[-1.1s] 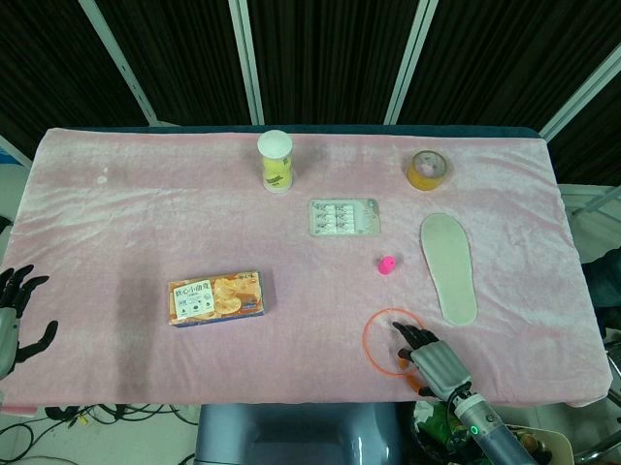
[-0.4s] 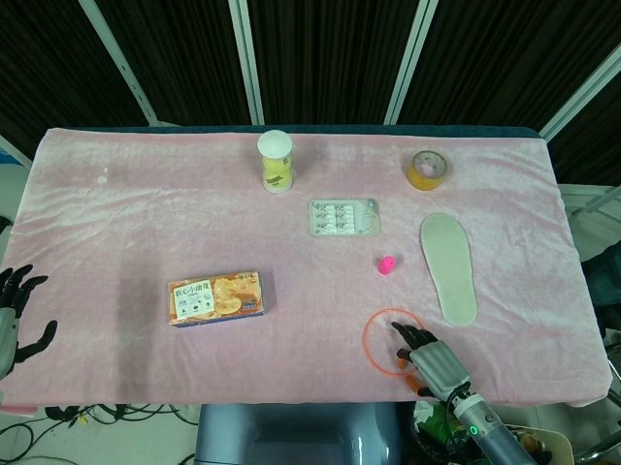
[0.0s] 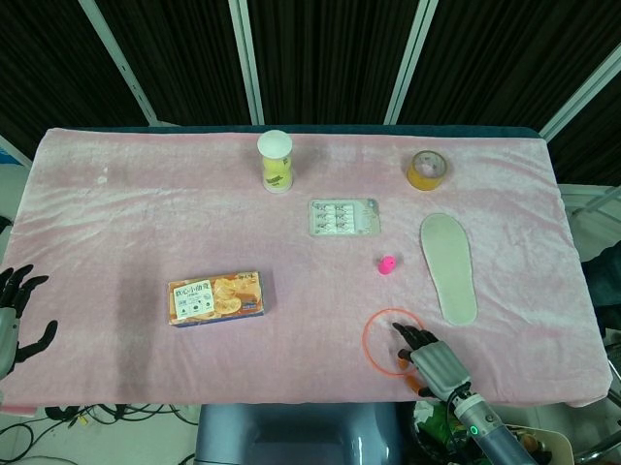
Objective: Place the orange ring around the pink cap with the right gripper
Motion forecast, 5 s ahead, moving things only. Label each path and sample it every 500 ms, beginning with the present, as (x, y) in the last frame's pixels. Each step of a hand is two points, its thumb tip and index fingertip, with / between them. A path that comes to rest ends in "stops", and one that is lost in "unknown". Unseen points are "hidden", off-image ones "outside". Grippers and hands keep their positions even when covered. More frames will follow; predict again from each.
orange ring: (394, 342) (394, 342) (394, 342) (393, 341) (391, 342) (388, 343) (391, 335) (403, 306) (409, 271) (403, 260) (398, 264)
right hand: (405, 371)/(403, 368) (404, 370)/(405, 370) (404, 370)/(405, 370) (403, 369)/(404, 370) (403, 369)/(404, 370) (403, 369)/(404, 370) (404, 366)/(404, 364) (415, 338)/(415, 335) (421, 301)/(421, 299) (413, 288)/(413, 285) (410, 290)/(406, 282)

